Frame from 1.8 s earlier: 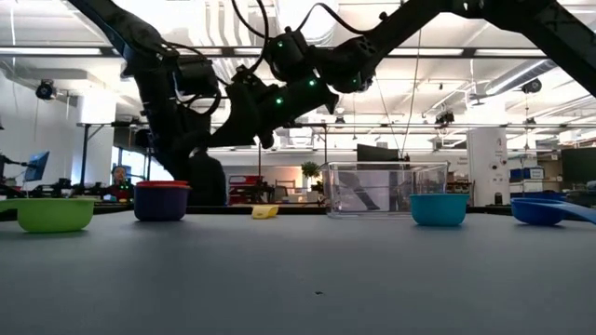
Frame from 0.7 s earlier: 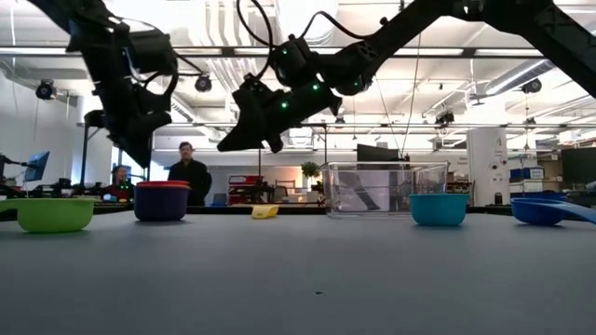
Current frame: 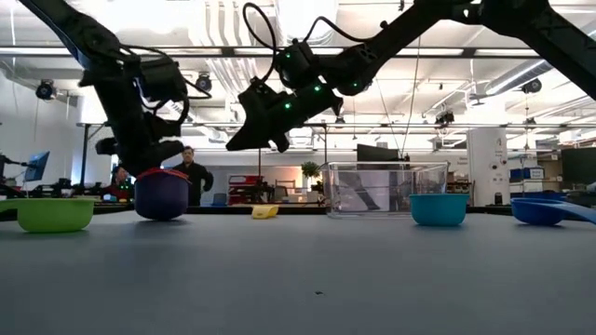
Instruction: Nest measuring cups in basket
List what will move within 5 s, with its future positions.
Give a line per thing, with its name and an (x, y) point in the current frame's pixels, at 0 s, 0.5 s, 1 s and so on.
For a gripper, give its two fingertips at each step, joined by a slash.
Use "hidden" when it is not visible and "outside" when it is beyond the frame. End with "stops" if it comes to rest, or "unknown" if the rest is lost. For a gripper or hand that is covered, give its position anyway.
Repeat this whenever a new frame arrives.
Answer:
purple measuring cup: (162, 198) (160, 197) (153, 200) (148, 203) stops
robot's left gripper: (157, 193)/(157, 193) (172, 193)/(172, 193) (182, 173)/(182, 173) (158, 181)/(158, 181) (164, 187)/(164, 187) (163, 194)/(163, 194) (169, 191)/(169, 191) (169, 191)/(169, 191) (170, 191)/(170, 191) (170, 191)/(170, 191) (184, 167)/(184, 167)
robot's right gripper: (227, 145)/(227, 145) (228, 147)/(228, 147) (229, 151)/(229, 151) (204, 158)/(204, 158) (198, 180)/(198, 180) (196, 180)/(196, 180) (194, 186)/(194, 186) (193, 184)/(193, 184) (195, 184)/(195, 184) (195, 181)/(195, 181) (214, 149)/(214, 149)

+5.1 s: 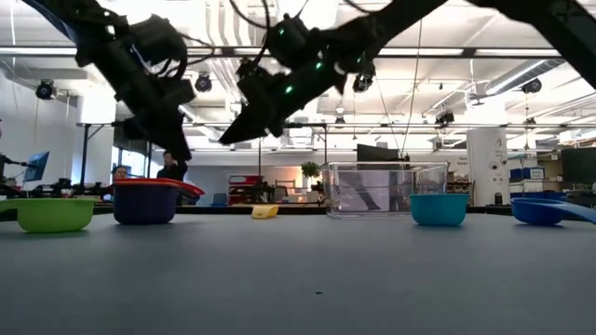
teal measuring cup: (439, 209) (439, 209) (439, 209) (439, 209) (439, 209) (436, 208) (426, 199) (397, 181) (337, 155) (267, 143) (203, 143)
robot's left gripper: (189, 158)/(189, 158) (217, 115)/(217, 115) (236, 59)/(236, 59) (236, 56)/(236, 56) (236, 55)/(236, 55) (236, 55)/(236, 55) (236, 56)/(236, 56) (230, 41)/(230, 41) (211, 24)/(211, 24) (191, 11)/(191, 11) (191, 10)/(191, 10)
robot's right gripper: (222, 140)/(222, 140) (276, 114)/(276, 114) (347, 117)/(347, 117) (445, 169)/(445, 169) (447, 185)/(440, 187) (452, 202)/(445, 201) (446, 201)/(445, 201) (399, 162)/(399, 162) (344, 143)/(344, 143) (273, 128)/(273, 128) (204, 132)/(204, 132)

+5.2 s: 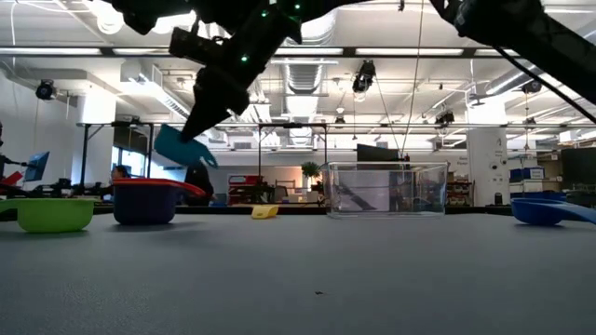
teal measuring cup: (183, 147) (158, 140) (155, 156) (151, 184) stops
robot's left gripper: (190, 9)/(190, 9) (190, 9)/(190, 9) (190, 9)/(190, 9) (190, 9)/(190, 9) (190, 10)/(190, 10) (193, 49)/(193, 49) (192, 90)/(192, 90) (185, 123)/(185, 123) (162, 173)/(162, 173) (164, 188)/(164, 188) (167, 187)/(167, 187)
robot's right gripper: (185, 136)/(185, 136) (161, 129)/(161, 129) (159, 147)/(159, 147) (153, 164)/(154, 162) (168, 143)/(170, 140) (229, 126)/(229, 126) (263, 167)/(263, 167) (260, 115)/(260, 115) stops

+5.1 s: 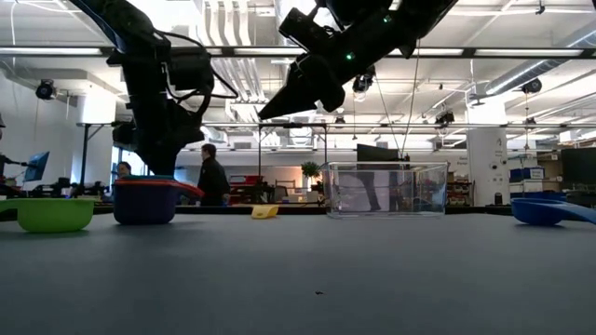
robot's left gripper: (168, 186)/(168, 186) (177, 180)/(177, 180) (169, 181)/(169, 181) (169, 181)/(169, 181) (166, 182)/(166, 182) (169, 183)/(169, 183) (172, 184)/(172, 184) (185, 172)/(185, 172) (207, 133)/(207, 133) (209, 85)/(209, 85) (142, 132)/(142, 132)
robot's right gripper: (261, 115)/(261, 115) (261, 115)/(261, 115) (262, 115)/(262, 115) (261, 115)/(261, 115) (262, 115)/(262, 115) (262, 115)/(262, 115) (262, 115)/(262, 115) (263, 123)/(263, 123) (267, 122)/(267, 122) (296, 124)/(296, 124) (303, 124)/(303, 124)

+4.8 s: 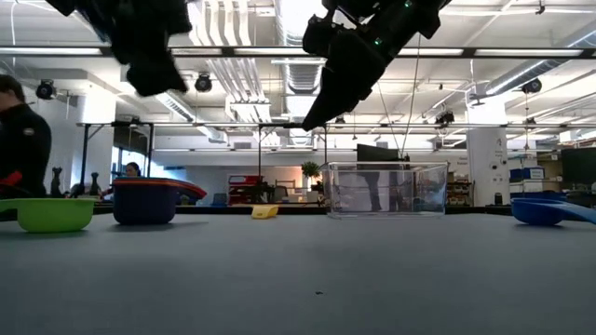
green measuring cup: (52, 214) (52, 214) (52, 214) (52, 214) (52, 214) (55, 214) (54, 141) (87, 145) (119, 149) (146, 154) (147, 158)
robot's left gripper: (184, 89)/(184, 89) (80, 129)/(80, 129) (44, 172)/(34, 168) (54, 190)/(32, 187) (49, 205)/(37, 204) (32, 210)/(31, 210) (17, 125)/(17, 125) (78, 128)/(78, 128) (116, 137)/(116, 137) (123, 147)/(123, 147) (123, 151)/(123, 151)
robot's right gripper: (305, 127)/(305, 127) (292, 115)/(292, 115) stops

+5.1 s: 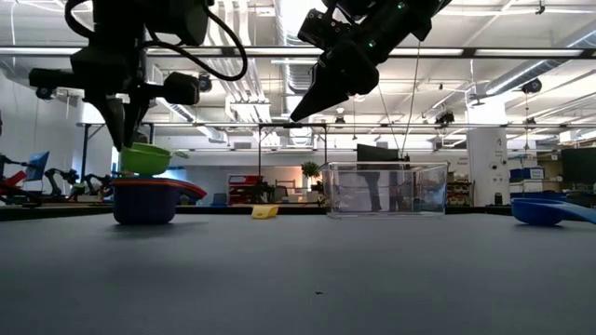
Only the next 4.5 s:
green measuring cup: (147, 159) (145, 164) (146, 171) (147, 179) (148, 184) stops
robot's left gripper: (125, 151)/(123, 151) (129, 152)/(125, 152) (132, 153)/(124, 152) (137, 152)/(119, 152) (126, 150)/(126, 150) (125, 170)/(125, 170) (135, 174)/(135, 174) (147, 179)/(147, 179) (168, 177)/(168, 177) (165, 166)/(165, 166)

